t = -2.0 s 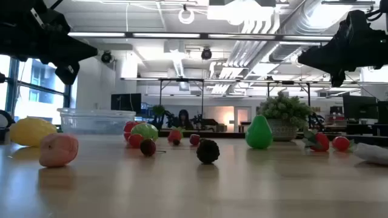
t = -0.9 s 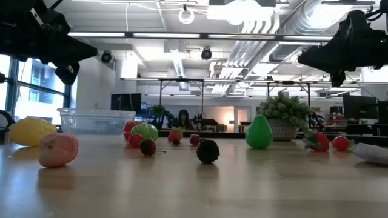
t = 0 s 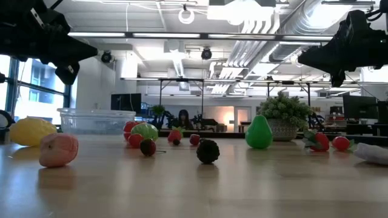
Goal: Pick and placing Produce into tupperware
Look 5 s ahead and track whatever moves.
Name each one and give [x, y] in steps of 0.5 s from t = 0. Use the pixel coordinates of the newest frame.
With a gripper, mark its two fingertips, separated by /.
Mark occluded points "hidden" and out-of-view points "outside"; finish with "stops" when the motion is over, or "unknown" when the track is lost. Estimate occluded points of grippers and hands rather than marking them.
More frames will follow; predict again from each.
clear plastic tupperware: [97, 123] [97, 123] [97, 123] [97, 123] [97, 123] [97, 123] [97, 123] [110, 124] [134, 126] [145, 126] [146, 126]
red tomato: [135, 132] [135, 132] [135, 132] [135, 132] [135, 132] [135, 132] [135, 132] [135, 132] [143, 132] [149, 132] [149, 132]
robot's left gripper: [101, 55]/[101, 54] [102, 53]/[102, 53] outside outside [111, 31]/[111, 31] [116, 84]/[116, 84] [119, 111]/[119, 111] [142, 117]/[142, 117] [166, 117]/[166, 117] [174, 110]/[174, 110] [159, 115]/[159, 115]
robot's right gripper: [298, 60]/[298, 61] [298, 60]/[298, 61] [298, 59]/[298, 59] [300, 39]/[300, 39] [307, 1]/[307, 2] [293, 36]/[293, 36] [295, 68]/[295, 68] [306, 67]/[306, 68] [322, 66]/[323, 66] stops

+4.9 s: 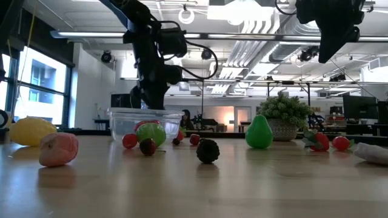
clear plastic tupperware: [146, 126] [146, 126] [144, 125] [144, 125] [144, 125] [144, 125] [159, 125] [161, 126] stops
red tomato: [149, 132] [149, 132] [149, 132] [149, 132] [149, 132] [149, 132] [158, 131] stops
robot's left gripper: [160, 115]/[160, 115] [154, 115]/[154, 115] [148, 116]/[148, 116] [157, 110]/[157, 110] [150, 99]/[150, 99] [164, 115]/[164, 115] [188, 117]/[188, 117] [190, 116]/[190, 116] [182, 117]/[182, 117] [172, 118]/[172, 118] [174, 119]/[174, 119]

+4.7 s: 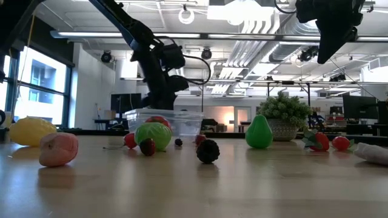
robot's left gripper: [173, 118]/[173, 118] [159, 124]/[159, 124] [142, 126]/[142, 126] [136, 119]/[136, 119] [161, 80]/[161, 80] [153, 22]/[153, 22] [134, 12]/[134, 12] [127, 19]/[127, 19] stops
robot's right gripper: [320, 64]/[321, 64] [320, 64]/[320, 64] [321, 64]/[321, 64] [321, 64]/[321, 64] [321, 64]/[321, 64] [323, 65]/[323, 65] [302, 54]/[302, 55] [272, 54]/[270, 62] [265, 67]/[259, 74] [262, 92]/[256, 96] [262, 98]/[257, 103]

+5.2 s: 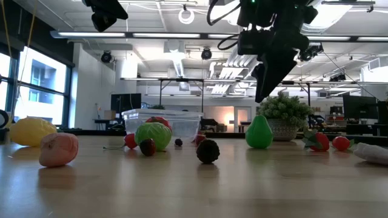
green pear: [259, 133] [259, 133] [259, 133] [259, 133] [259, 133] [254, 127] [230, 112] [194, 96] [173, 100] [174, 118] [173, 124]
robot's right gripper: [264, 98]/[258, 103] [263, 107]/[255, 112] [267, 127]/[257, 130] [264, 136]/[254, 138] [264, 140]/[254, 142] [263, 140]/[254, 141] [209, 70]/[207, 77] [173, 56]/[177, 62] [165, 104]/[169, 107] [169, 120]/[172, 122] [168, 124]/[171, 125]

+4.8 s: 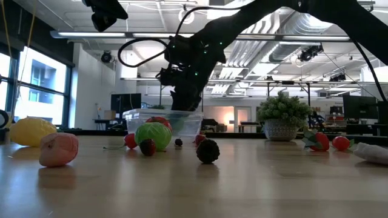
green pear: [174, 122] [171, 126] [169, 129] [168, 129] [168, 129] [168, 129] [168, 129] [168, 129] [168, 129] [168, 129] hidden
robot's right gripper: [169, 124]/[172, 126] [165, 122]/[169, 124] [165, 121]/[170, 125] [161, 91]/[167, 98] [178, 58]/[184, 70] [211, 37]/[218, 47] [241, 46]/[247, 63] [191, 81]/[195, 95] [155, 111]/[168, 117] [147, 127]/[162, 130] [141, 125]/[156, 129]

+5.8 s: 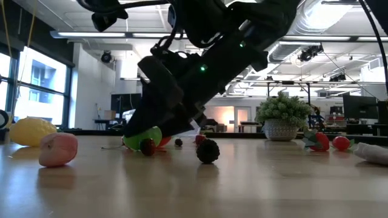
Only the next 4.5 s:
light green cabbage: [142, 136] [142, 136] [142, 136] [133, 112] [142, 71] [163, 64] [170, 87] [167, 113] [166, 121] [163, 126]
robot's right gripper: [127, 133]/[147, 140] [129, 137]/[147, 142] [131, 138]/[145, 142] [121, 118]/[135, 123] [129, 55]/[140, 62] [158, 66]/[166, 70] [167, 90]/[174, 93] [161, 117]/[168, 119] [160, 120]/[168, 123] [156, 111]/[165, 115]

